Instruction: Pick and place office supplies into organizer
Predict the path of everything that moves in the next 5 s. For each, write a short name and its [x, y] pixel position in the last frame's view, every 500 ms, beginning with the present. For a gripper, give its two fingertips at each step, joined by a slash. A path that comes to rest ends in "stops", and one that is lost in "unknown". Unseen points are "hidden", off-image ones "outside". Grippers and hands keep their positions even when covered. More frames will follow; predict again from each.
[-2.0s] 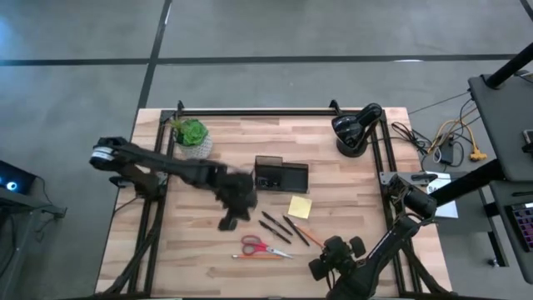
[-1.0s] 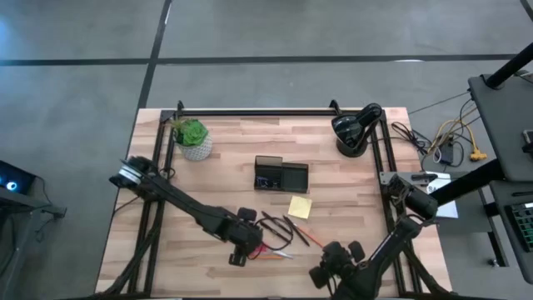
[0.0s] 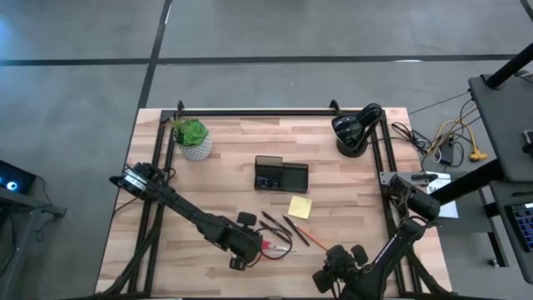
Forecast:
pink-handled scissors: [264, 245] [261, 236] [258, 202] [255, 168] [256, 152] [260, 155] [256, 158] stops
robot's left gripper: [256, 241]/[255, 247] [252, 230]/[252, 231] [249, 172]/[249, 172] [244, 138]/[244, 139] [253, 146]/[253, 146] [259, 148]/[257, 149] [257, 150]/[252, 155] [247, 175]/[244, 185] [235, 231]/[232, 241] [226, 248]/[231, 256] [226, 253]/[231, 259]
robot's right gripper: [325, 261]/[331, 257] [325, 260]/[331, 256] [326, 259]/[332, 255] [326, 258]/[332, 254] [326, 258]/[332, 254] [326, 258]/[332, 254] [326, 258]/[332, 254] [326, 257]/[332, 253] [317, 262]/[323, 258] [289, 268]/[292, 265] [285, 264]/[285, 264]

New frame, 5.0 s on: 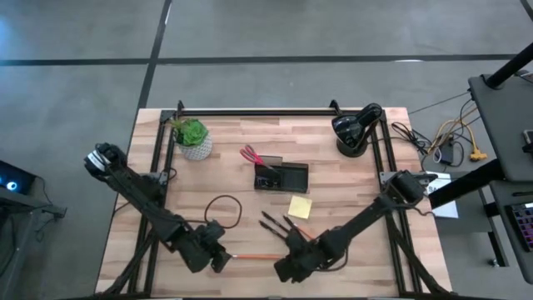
orange pencil: [257, 257] [257, 257] [257, 257] [258, 257] [258, 258] [258, 262] [257, 261] [257, 261] [256, 260] [251, 246] [249, 204]
robot's left gripper: [226, 253]/[231, 259] [227, 251]/[232, 257] [227, 251]/[231, 257] [227, 250]/[231, 256] [226, 250]/[231, 256] [230, 255]/[234, 262] [230, 261]/[231, 270] [233, 260]/[233, 270] [235, 264]/[235, 265] [227, 255]/[227, 255] [217, 201]/[217, 201]
robot's right gripper: [285, 264]/[285, 264] [280, 262]/[280, 262] [280, 257]/[281, 257] [282, 258]/[282, 258] [282, 256]/[282, 256] [282, 255]/[282, 255] [281, 256]/[281, 256] [281, 256]/[281, 256] [281, 256]/[281, 256] [281, 251]/[281, 251] [290, 231]/[290, 231]

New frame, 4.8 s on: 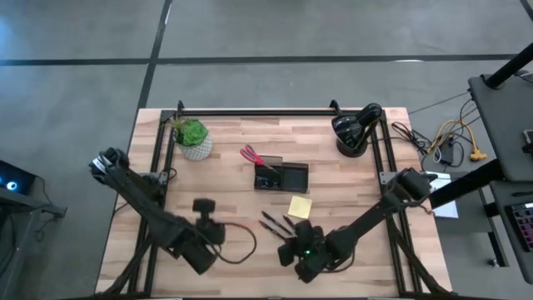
orange pencil: [245, 228] [254, 168] [261, 162] hidden hidden hidden hidden hidden [262, 161] stops
robot's left gripper: [219, 229]/[219, 230] [227, 172]/[227, 172] [231, 161]/[231, 161] [248, 153]/[247, 153] [244, 150]/[244, 150] [245, 155]/[244, 156] [247, 153]/[242, 159] [245, 155]/[241, 163] [237, 195]/[236, 204] [239, 220]/[240, 230] [263, 240]/[263, 244]
robot's right gripper: [285, 239]/[285, 239] [292, 228]/[292, 228] [292, 229]/[292, 228] [293, 228]/[293, 228] [293, 228]/[293, 228] [294, 227]/[294, 227] [294, 227]/[294, 226] [295, 231]/[295, 231] [300, 246]/[302, 243] [325, 263]/[327, 262] [331, 258]/[331, 258]

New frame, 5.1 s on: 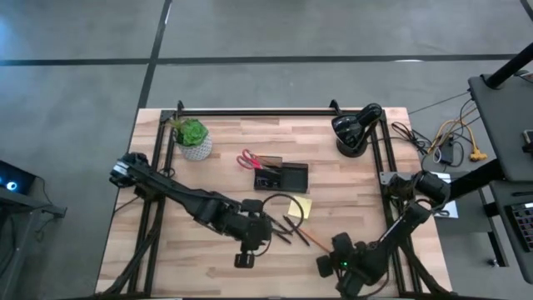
robot's right gripper: [331, 258]/[331, 257] [332, 256]/[332, 256] [334, 254]/[334, 254] [334, 259]/[334, 259] [333, 260]/[333, 260] [333, 254]/[333, 254] [335, 256]/[335, 256] [334, 256]/[334, 256] [333, 253]/[334, 253] [334, 252]/[334, 252] [341, 248]/[341, 248]

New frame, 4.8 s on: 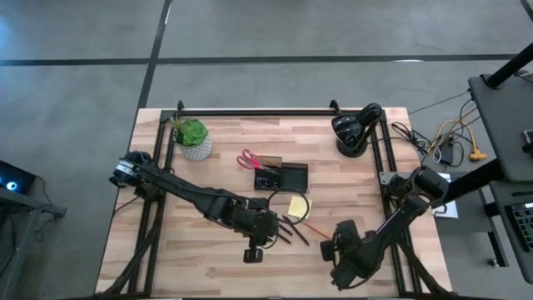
robot's left gripper: [273, 237]/[273, 240] [270, 237]/[270, 240] [271, 238]/[271, 241] [273, 238]/[273, 241] [273, 238]/[273, 241] [277, 237]/[276, 240] [292, 215]/[291, 222] [298, 217]/[295, 228] [298, 215]/[296, 226] stops
robot's right gripper: [344, 242]/[344, 242] [341, 248]/[341, 248] [342, 247]/[342, 247] [342, 245]/[342, 245] [341, 244]/[342, 244] [341, 244]/[342, 244] [340, 245]/[341, 245] [338, 246]/[339, 246] [349, 229]/[349, 229] [346, 236]/[346, 236] [350, 232]/[350, 232]

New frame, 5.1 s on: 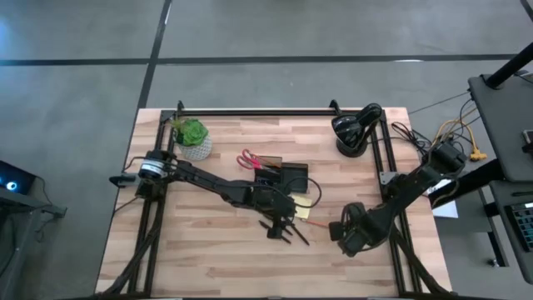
robot's left gripper: [297, 212]/[295, 223] [296, 212]/[295, 223] [296, 212]/[295, 223] [296, 212]/[295, 223] [300, 217]/[299, 227] [304, 219]/[302, 226] stops

